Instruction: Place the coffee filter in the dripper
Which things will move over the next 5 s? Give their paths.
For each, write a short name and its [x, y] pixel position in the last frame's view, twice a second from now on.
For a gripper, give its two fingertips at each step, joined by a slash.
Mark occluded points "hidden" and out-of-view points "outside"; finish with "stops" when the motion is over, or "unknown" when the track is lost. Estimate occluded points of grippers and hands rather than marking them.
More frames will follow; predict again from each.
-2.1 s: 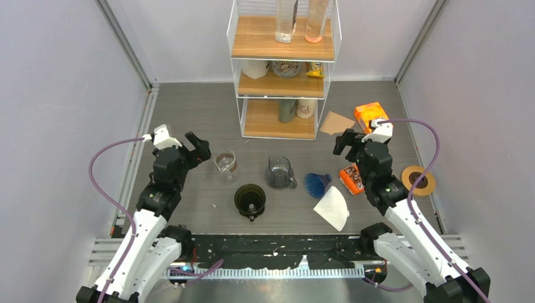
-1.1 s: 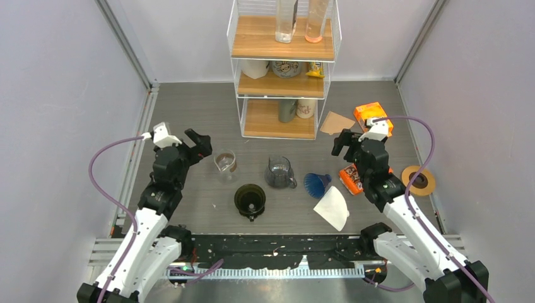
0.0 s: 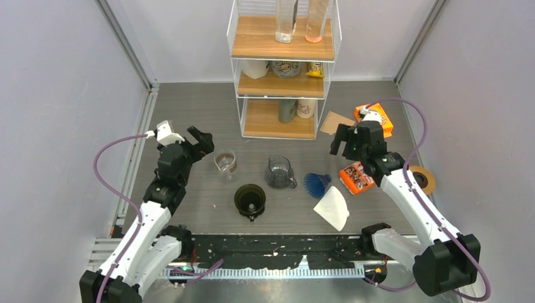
dark green coffee dripper: [250, 201] [250, 201] [250, 201] [250, 201] [249, 202] [255, 192] [266, 175] [277, 158] stops
robot's right gripper: [332, 146]/[356, 150] [273, 172]/[293, 159] [254, 188]/[269, 175] [251, 193]/[262, 183] [254, 192]/[259, 187] [253, 191]/[254, 190] [259, 171]/[260, 170] [289, 148]/[290, 147] [290, 150]/[291, 149] [291, 150]/[292, 150] [287, 149]/[300, 149]

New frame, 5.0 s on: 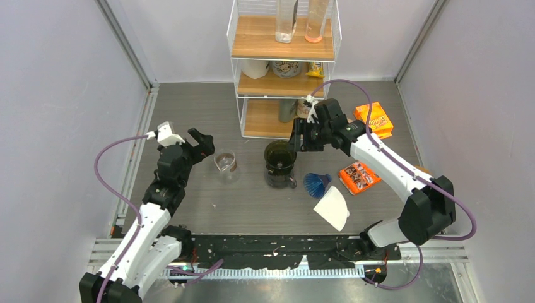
white paper coffee filter: [333, 208] [333, 208] [333, 208] [333, 208] [333, 208] [332, 207] [329, 205] [332, 200] [338, 186] [342, 155] [308, 137]
second white paper coffee filter: [333, 208] [333, 208] [333, 208] [333, 208] [333, 208] [332, 207] [329, 205] [332, 200] [338, 186] [342, 155] [308, 137]
robot's left gripper: [189, 146]/[210, 136] [190, 147]/[211, 137] [190, 146]/[210, 137] [189, 146]/[210, 136] [188, 146]/[209, 136] [188, 146]/[209, 136] [187, 146]/[207, 136] [186, 146]/[207, 136] [186, 146]/[206, 136] [208, 128]/[226, 126] [274, 135]/[287, 143]
robot's right gripper: [286, 149]/[301, 149] [318, 141]/[342, 145] [340, 187]/[364, 196] [333, 198]/[356, 207] [329, 200]/[350, 208] [331, 200]/[347, 207] [332, 200]/[342, 204] [336, 198]/[338, 199] [347, 179]/[349, 180] [351, 151]/[353, 151] [314, 133]/[316, 133]

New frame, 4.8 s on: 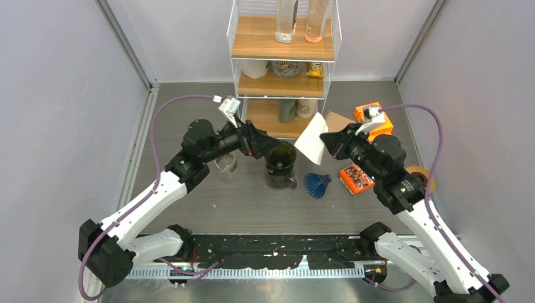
white paper coffee filter: [313, 139] [299, 132] [295, 131] [295, 131] [295, 135] [294, 148] [292, 158] [292, 159] stops
second white paper coffee filter: [313, 139] [299, 132] [295, 131] [295, 131] [295, 135] [294, 148] [292, 158] [292, 159] stops
robot's left gripper: [266, 133]/[280, 140] [286, 138]/[296, 145] [294, 139]/[300, 143] [299, 139]/[301, 140] [296, 141]/[296, 141] [290, 159]/[290, 160] [290, 164]/[290, 165] stops
robot's right gripper: [322, 135]/[323, 135] [306, 128]/[307, 127] [303, 128]/[305, 127] [300, 128]/[303, 128] [307, 134]/[325, 129] [313, 158]/[334, 152] [306, 164]/[323, 151] [307, 166]/[324, 151] [305, 165]/[321, 149] [303, 166]/[319, 151] [300, 173]/[313, 154]

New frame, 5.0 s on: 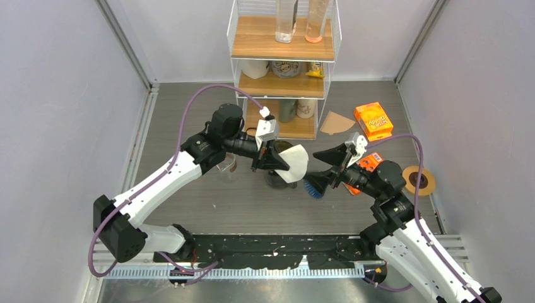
white paper coffee filter: [292, 163] [293, 166] [292, 167] [292, 169] [292, 171] [292, 172] [292, 170] [300, 162] [315, 151] [327, 143] [326, 144]
second white paper coffee filter: [292, 163] [293, 166] [292, 167] [292, 169] [292, 171] [292, 172] [292, 170] [300, 162] [315, 151] [327, 143] [327, 144]
robot's left gripper: [290, 167]/[290, 168] [290, 169]/[290, 170] [291, 171]/[290, 172] [289, 174]/[289, 174] [290, 178]/[290, 178] [290, 179]/[290, 179] [290, 177]/[290, 179] [280, 142]/[292, 164] [294, 130]/[314, 147] [308, 136]/[327, 151] [307, 136]/[326, 151]
robot's right gripper: [300, 173]/[313, 154] [294, 169]/[303, 151] [291, 168]/[297, 153] [295, 169]/[301, 152] [292, 174]/[294, 160] [293, 175]/[294, 168] [293, 172]/[293, 172] [306, 149]/[306, 149] [327, 139]/[327, 139] stops

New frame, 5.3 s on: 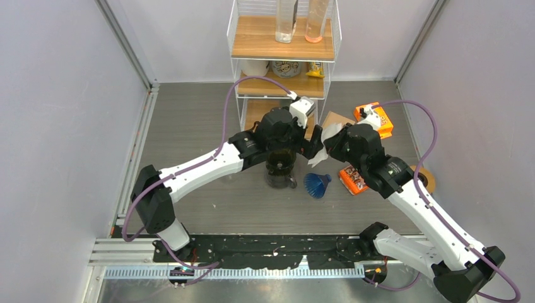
white paper coffee filter: [325, 144] [321, 143] [320, 146] [320, 146] [319, 146] [318, 151] [318, 174] [314, 199] [314, 206] [311, 201] [300, 187]
second white paper coffee filter: [327, 145] [325, 146] [324, 148] [325, 149] [326, 150] [326, 155] [320, 175] [315, 202] [316, 210] [320, 214] [323, 217]
robot's left gripper: [302, 132]/[323, 146] [288, 126]/[312, 137] [291, 128]/[311, 139] [306, 133]/[308, 134] [301, 130]/[301, 130] [305, 136]/[305, 136] [312, 163]/[313, 163] [304, 192]/[305, 192] [299, 195]/[300, 196] [299, 194]/[300, 194] [286, 176]/[287, 176]
robot's right gripper: [326, 142]/[326, 142] [326, 143]/[326, 143] [325, 144]/[325, 144] [324, 145]/[325, 145] [327, 147]/[328, 147] [328, 149]/[328, 149] [321, 168]/[322, 168] [316, 196]/[316, 196] [314, 203]/[320, 205] [318, 196]/[336, 201] [331, 177]/[353, 182]

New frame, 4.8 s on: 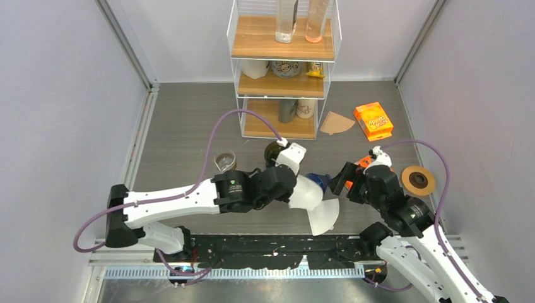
white paper coffee filter: [304, 193] [293, 176] [282, 159] [285, 156] [285, 151] [282, 151] stops
robot's left gripper: [291, 182]/[292, 182] [273, 159]/[274, 159] [273, 142]/[274, 142] [275, 149]/[275, 149] [269, 149]/[276, 149] [257, 144]/[283, 147] [220, 130]/[247, 129] [195, 137]/[221, 130] stops
robot's right gripper: [329, 183]/[351, 189] [331, 171]/[354, 173] [333, 163]/[357, 165] [334, 162]/[358, 164] [332, 162]/[357, 164] [331, 161]/[356, 162] [311, 148]/[334, 147] [266, 145]/[290, 143] [268, 145]/[282, 146] [271, 149]/[280, 149] [275, 152]/[283, 152]

